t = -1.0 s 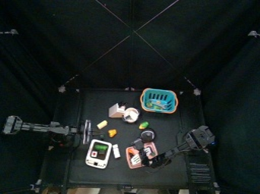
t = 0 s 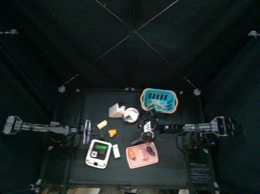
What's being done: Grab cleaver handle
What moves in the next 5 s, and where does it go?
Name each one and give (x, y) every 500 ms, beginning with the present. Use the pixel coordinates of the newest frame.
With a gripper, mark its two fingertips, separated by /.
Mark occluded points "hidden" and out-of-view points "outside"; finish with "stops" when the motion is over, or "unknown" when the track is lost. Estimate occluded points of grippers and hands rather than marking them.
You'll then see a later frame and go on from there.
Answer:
robot's right gripper: (136, 124)/(142, 121) (137, 119)/(142, 117) (137, 118)/(142, 118) (137, 116)/(141, 117) (140, 116)/(144, 115) (138, 118)/(143, 118) stops

